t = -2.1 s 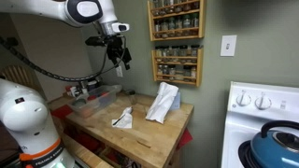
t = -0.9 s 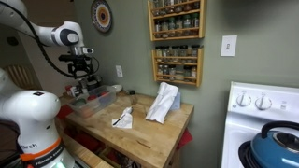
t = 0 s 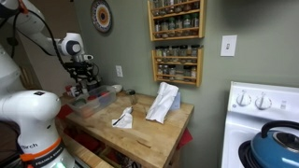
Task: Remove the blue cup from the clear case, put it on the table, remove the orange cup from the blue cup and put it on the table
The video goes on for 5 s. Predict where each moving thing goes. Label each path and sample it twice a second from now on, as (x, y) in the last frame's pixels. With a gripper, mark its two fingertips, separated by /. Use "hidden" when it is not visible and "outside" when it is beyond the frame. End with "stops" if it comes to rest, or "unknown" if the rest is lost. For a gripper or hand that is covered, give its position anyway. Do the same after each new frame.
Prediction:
blue cup: (105, 98) (105, 98) (105, 98) (105, 98) (105, 98) (105, 98) (104, 97) (101, 84) (101, 79) (112, 80) (115, 89)
orange cup: (104, 96) (104, 96) (104, 96) (104, 96) (104, 96) (104, 96) (104, 95) (101, 82) (101, 77) (113, 78) (115, 86)
gripper: (90, 82)/(78, 83) (102, 89)/(91, 89) (108, 91)/(98, 91) (111, 93)/(102, 93) (111, 95)/(104, 95) (109, 97)/(107, 97) (109, 96)/(109, 96) (108, 82)/(107, 82) (107, 77)/(106, 77) (121, 77)/(120, 77) (122, 87)/(122, 87)

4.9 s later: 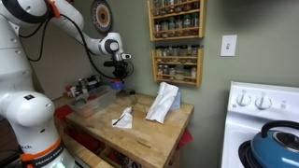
blue cup: (116, 85) (111, 97) (114, 102) (118, 106) (119, 108) (120, 108) (120, 108) (120, 108) (121, 108) stops
orange cup: (117, 83) (112, 95) (115, 100) (118, 104) (120, 105) (121, 106) (121, 106) (121, 106) (122, 106) (123, 102) (121, 98)
gripper: (123, 84)/(123, 84) (118, 96)/(118, 96) (120, 100)/(120, 100) (124, 105)/(124, 105) (127, 107)/(123, 106) (128, 99)/(120, 97) (122, 101)/(113, 99) (121, 104)/(114, 102) (120, 105)/(118, 105) (120, 103)/(120, 103) (118, 95)/(117, 95)

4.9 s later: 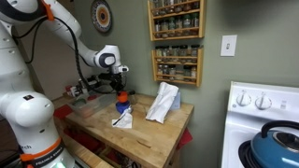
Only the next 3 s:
orange cup: (122, 97) (111, 105) (108, 113) (110, 116) stops
gripper: (119, 95)/(119, 95) (108, 102)/(107, 102) (105, 110)/(104, 110) (107, 113)/(107, 113) (109, 114)/(106, 112) (113, 100)/(104, 97) (110, 89)/(105, 85)

